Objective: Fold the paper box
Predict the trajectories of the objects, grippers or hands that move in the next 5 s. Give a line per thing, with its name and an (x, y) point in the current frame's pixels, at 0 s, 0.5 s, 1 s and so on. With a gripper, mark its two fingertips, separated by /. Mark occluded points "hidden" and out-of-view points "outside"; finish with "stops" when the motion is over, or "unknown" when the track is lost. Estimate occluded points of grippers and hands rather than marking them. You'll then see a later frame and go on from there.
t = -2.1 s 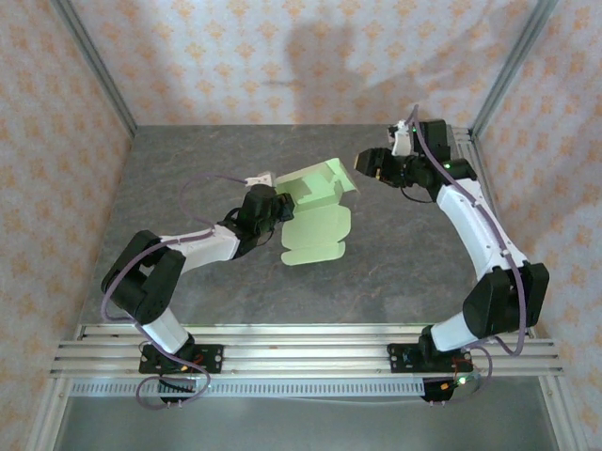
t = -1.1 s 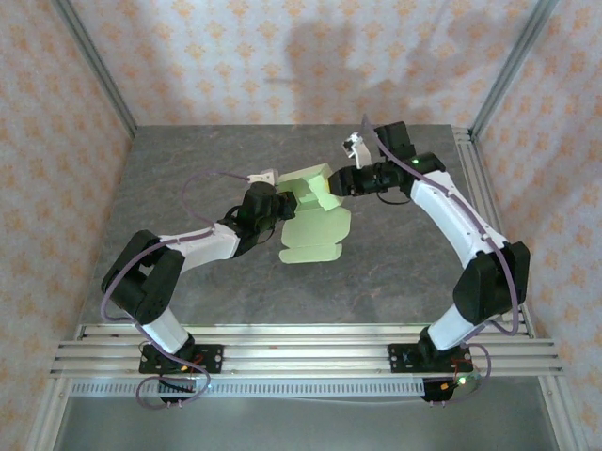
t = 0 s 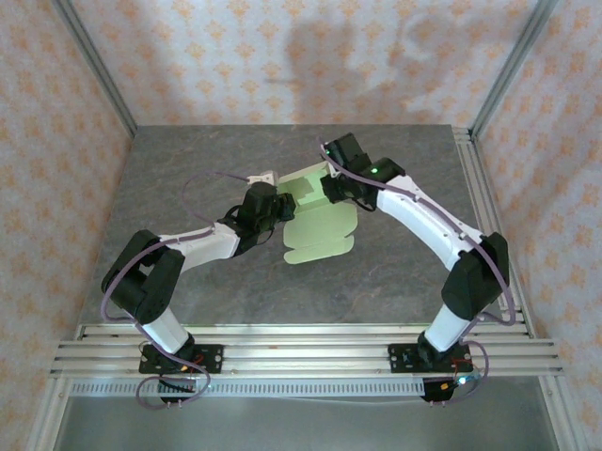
light green paper box: (317, 210) (318, 210) (318, 210) (318, 210) (318, 210) (316, 211) (313, 210) (305, 203) (284, 221) (272, 236) (270, 241)
robot's left gripper: (291, 199)/(292, 199) (291, 198)/(292, 198) (292, 197)/(293, 196) (292, 197)/(293, 196) (292, 197)/(293, 197) (290, 197)/(291, 197) (290, 196)/(291, 196) (288, 195)/(289, 195) (254, 212)/(255, 212) (245, 237)/(246, 237) (241, 239)/(246, 240)
robot's right gripper: (331, 187)/(338, 184) (333, 183)/(340, 180) (337, 176)/(339, 175) (337, 173)/(339, 173) (336, 171)/(337, 170) (324, 172)/(339, 166) (308, 189)/(337, 175) (329, 180)/(358, 169) (330, 190)/(357, 180) (326, 195)/(351, 188) (324, 194)/(349, 187)

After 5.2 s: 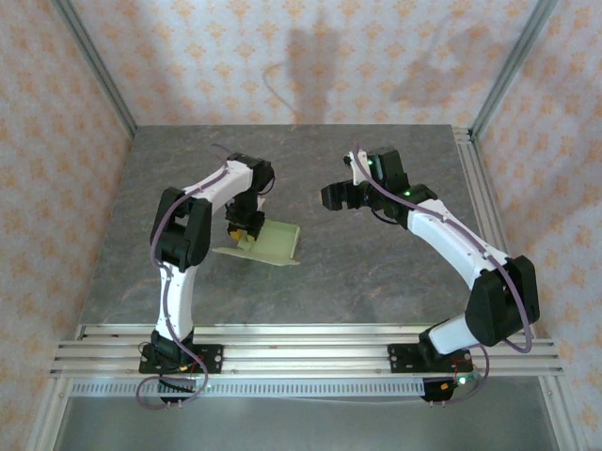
light green paper box: (269, 242) (269, 241) (269, 241) (269, 241) (269, 241) (270, 238) (281, 227) (294, 218) (299, 216) (304, 214) (306, 208)
robot's left gripper: (239, 238)/(249, 241) (238, 221)/(260, 224) (180, 209)/(212, 200) (164, 281)/(185, 264) (206, 287)/(217, 274) (225, 264)/(236, 253) (234, 241)/(246, 232) (269, 215)/(282, 209) (271, 218)/(288, 211) (225, 229)/(244, 217) (220, 233)/(240, 222)
robot's right gripper: (324, 194)/(348, 188) (317, 203)/(340, 196) (291, 217)/(312, 207) (287, 216)/(309, 206) (287, 216)/(309, 206) (291, 216)/(313, 206) (307, 211)/(330, 203) (328, 208)/(354, 203) (336, 213)/(356, 204) (330, 209)/(340, 204) (334, 216)/(338, 214)

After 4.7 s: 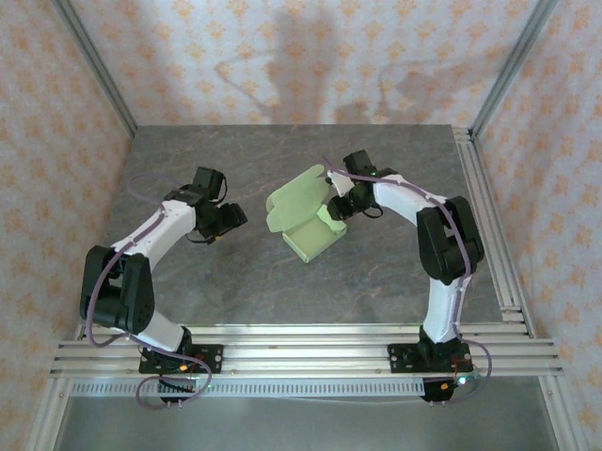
light green paper box: (306, 213) (307, 205) (308, 196) (308, 187) (308, 176) (316, 172) (314, 174) (316, 178) (318, 200) (325, 213) (326, 209)
robot's left gripper: (221, 234)/(241, 223) (220, 233)/(240, 222) (220, 234)/(240, 223) (232, 237)/(250, 225) (283, 220)/(299, 210) (293, 212)/(307, 201) (292, 214)/(306, 203) (274, 231)/(290, 220) (234, 236)/(251, 223) (229, 236)/(247, 224) (229, 236)/(247, 224)
robot's right gripper: (332, 214)/(339, 211) (335, 216)/(339, 214) (337, 216)/(338, 215) (329, 194)/(331, 194) (316, 195)/(318, 194) (313, 195)/(316, 195) (313, 196)/(315, 196) (330, 193)/(333, 193) (342, 213)/(344, 212) (350, 226)/(352, 226) (342, 224)/(360, 222)

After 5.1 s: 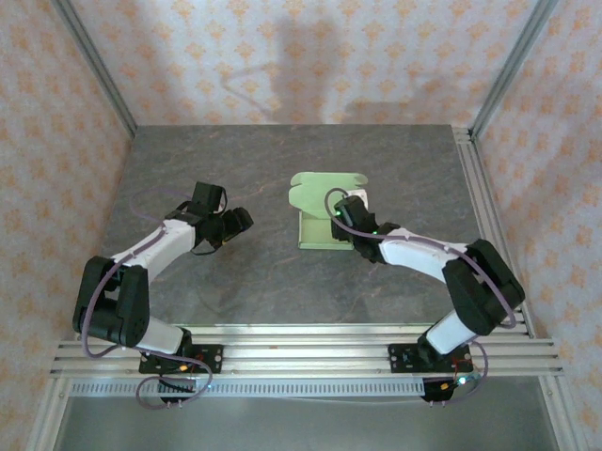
robot's left gripper: (230, 235)/(248, 223) (251, 213)/(273, 211) (268, 175)/(288, 188) (293, 175)/(301, 187) (290, 181)/(294, 189) (292, 188)/(296, 193) (295, 185)/(296, 188) (296, 191)/(297, 191) (296, 191)/(296, 192) stops
robot's right gripper: (340, 221)/(361, 219) (350, 210)/(373, 209) (356, 197)/(379, 193) (357, 194)/(380, 189) (358, 194)/(381, 190) (358, 194)/(381, 190) (358, 195)/(381, 190) (358, 193)/(380, 189) (357, 192)/(379, 188) (359, 186)/(378, 175) (359, 199)/(364, 194)

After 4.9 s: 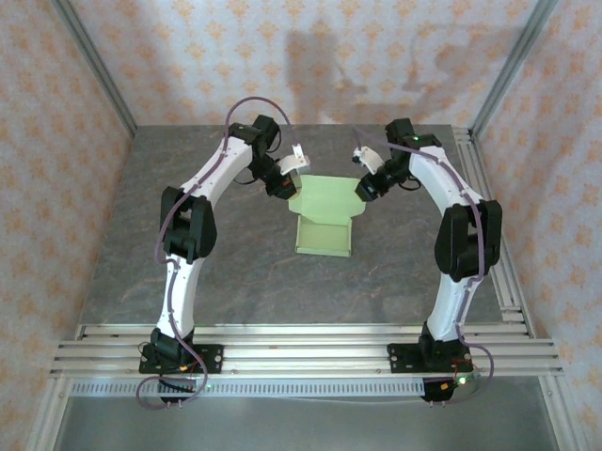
light green paper box: (325, 212) (325, 211) (328, 203) (334, 194) (337, 189) (341, 190) (343, 194) stops
robot's left gripper: (295, 196)/(295, 196) (295, 195)/(295, 196) (299, 187)/(299, 187) (306, 176)/(306, 176) (313, 169)/(313, 170) (320, 171)/(320, 171) (322, 176)/(322, 176) (322, 175)/(323, 175) (321, 179)/(321, 179) (321, 180)/(321, 180) (320, 185)/(320, 185)
robot's right gripper: (358, 196)/(365, 189) (360, 200)/(360, 200) (361, 193)/(361, 193) (364, 182)/(365, 182) (367, 182)/(367, 182) (370, 184)/(371, 184) (369, 190)/(370, 191) (369, 191)/(369, 191) (366, 193)/(366, 193) stops

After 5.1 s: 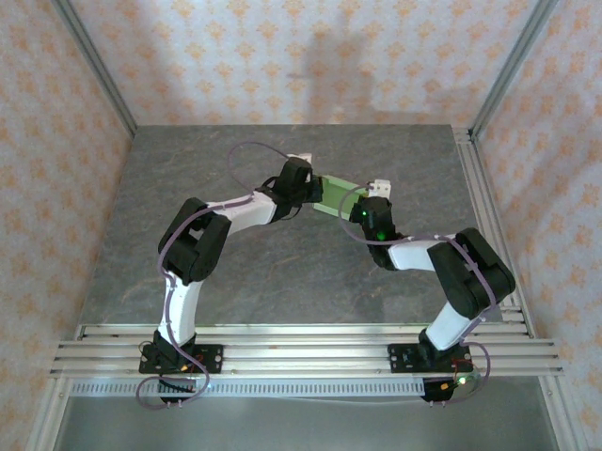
light green paper box: (341, 197) (342, 197) (343, 196) (343, 195) (340, 197) (337, 198) (335, 197) (333, 197) (336, 205) (343, 212) (345, 213)
robot's left gripper: (319, 186)/(319, 186) (315, 201)/(316, 201) (315, 201)/(315, 201) (314, 201)/(315, 201) (308, 201)/(319, 200) (299, 209)/(318, 208) (280, 204)/(304, 201) (295, 183)/(312, 180) (308, 196)/(315, 194) (303, 212)/(323, 209) (304, 217)/(320, 213)
robot's right gripper: (365, 196)/(365, 196) (357, 209)/(362, 209) (347, 192)/(379, 193) (369, 167)/(398, 179) (357, 180)/(383, 194) (351, 192)/(374, 205) (347, 191)/(368, 201) (347, 191)/(362, 194) (343, 192)/(357, 195) (345, 198)/(364, 204) (351, 200)/(371, 208)

